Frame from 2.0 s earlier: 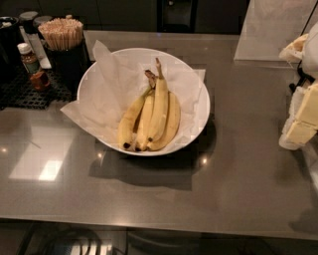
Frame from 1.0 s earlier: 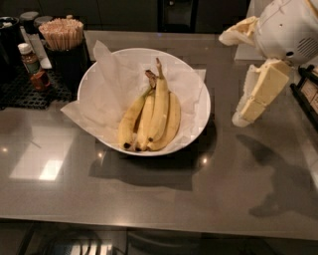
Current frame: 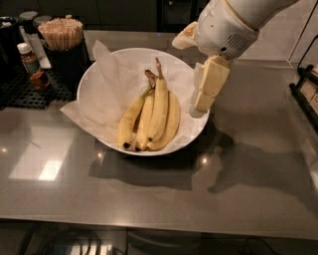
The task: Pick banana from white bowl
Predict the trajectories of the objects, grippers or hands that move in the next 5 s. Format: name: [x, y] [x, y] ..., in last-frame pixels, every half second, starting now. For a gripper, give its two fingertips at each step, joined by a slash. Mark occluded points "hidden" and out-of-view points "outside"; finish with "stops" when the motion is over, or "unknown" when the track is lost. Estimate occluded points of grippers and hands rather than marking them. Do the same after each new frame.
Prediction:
robot gripper: [195, 115]/[174, 44] [190, 115]/[175, 45] [182, 111]/[181, 43] [176, 106]/[187, 42] [170, 105]/[185, 44] [162, 104]/[182, 47] [160, 103]/[182, 48] [152, 109]/[180, 59] [150, 111]/[179, 63] [145, 117]/[174, 70] [142, 119]/[171, 73]

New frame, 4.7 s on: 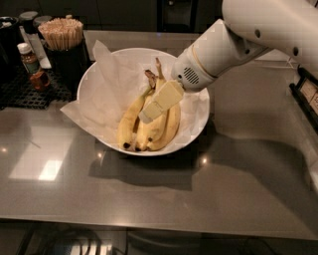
yellow banana: [159, 107] [159, 106] [159, 106] [159, 105] [162, 110] [172, 116] [179, 120] [187, 115] [189, 110] [174, 114] [165, 89]
curved yellow banana: [169, 118] [169, 118] [169, 118] [169, 117] [172, 123] [181, 125] [192, 124] [199, 110] [203, 101] [183, 110] [171, 87]
green-stemmed banana: [131, 117] [131, 116] [131, 116] [132, 115] [133, 117] [135, 119] stops
pale yellow banana: [146, 118] [146, 118] [146, 118] [146, 117] [148, 121] [151, 123] stops
white bowl: [144, 102] [144, 102] [144, 102] [144, 101] [146, 104] [148, 106] stops
white paper liner: [135, 102] [135, 102] [135, 102] [135, 101] [138, 103] [142, 105] stops
robot gripper: [143, 119]/[172, 73] [140, 118]/[169, 72] [136, 114]/[163, 70] [138, 115]/[163, 78] [149, 115]/[170, 88] [167, 112]/[186, 90] [188, 102]/[203, 87] [196, 96]/[211, 77] [195, 88]/[209, 65] [174, 98]/[185, 61] outside

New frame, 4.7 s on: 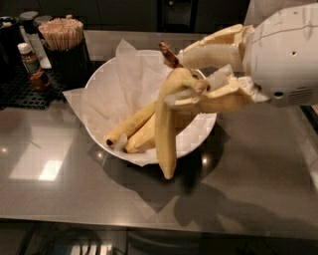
yellow banana: [169, 116] [162, 76] [155, 36] [141, 18] [129, 53] [131, 85] [136, 90] [136, 90] [139, 93] [143, 96] [144, 96]
curved yellow banana: [176, 113] [169, 74] [162, 36] [152, 18] [140, 52] [141, 85] [146, 92] stops
white paper liner: [144, 107] [144, 107] [144, 107] [144, 107] [151, 111] [159, 115] stops
robot gripper: [166, 101]/[177, 60] outside outside [124, 3]/[134, 0] [121, 30]/[130, 18] [126, 65]/[133, 44] [134, 72]/[140, 51] [133, 71]/[140, 50] [132, 79]/[144, 43] [131, 87]/[149, 37] [139, 86]/[163, 34]

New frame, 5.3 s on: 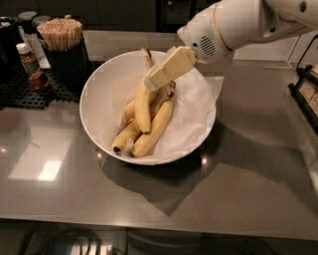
yellow banana: [145, 96] [145, 96] [145, 96] [145, 96] [145, 96] [145, 96] [145, 96] [143, 99] [141, 102] [146, 100] [151, 99]
curved yellow banana: [147, 93] [147, 93] [147, 93] [147, 93] [147, 93] [147, 93] [147, 93] [145, 95] [143, 97] stops
green-stemmed banana: [141, 124] [141, 124] [141, 124] [141, 124] [141, 124] [141, 124] [141, 124] [138, 126] [136, 128] stops
pale yellow banana: [157, 126] [157, 126] [157, 126] [157, 126] [157, 126] [157, 126] [157, 126] [155, 128] [153, 131] stops
white bowl: [149, 108] [149, 108] [149, 108] [149, 108] [149, 108] [149, 108] [149, 108] [147, 110] [145, 112] stops
white paper liner: [160, 116] [160, 116] [160, 116] [160, 116] [160, 116] [160, 116] [160, 116] [158, 119] [157, 121] stops
robot gripper: [148, 85]/[178, 32] [146, 87]/[176, 33] [139, 93]/[164, 39] [137, 97]/[159, 44] [140, 97]/[162, 46] [144, 97]/[167, 50] [145, 94]/[165, 57] [149, 87]/[163, 63] [154, 81]/[161, 69] [159, 77]/[165, 66] [164, 73]/[168, 64]

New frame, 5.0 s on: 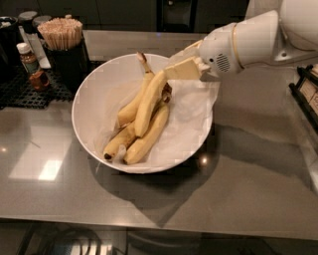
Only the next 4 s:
yellow banana: [151, 99] [180, 86] [211, 75] [232, 66] [246, 60] [261, 68] [264, 71] [225, 79] [186, 87]
robot gripper: [164, 73]/[168, 64] [195, 56]/[199, 46] [225, 42]/[228, 31] [250, 31]/[254, 18] [271, 25]/[276, 10] [294, 35]/[300, 16] [301, 38]/[308, 18] [251, 47]/[255, 28] [202, 55]/[202, 39]

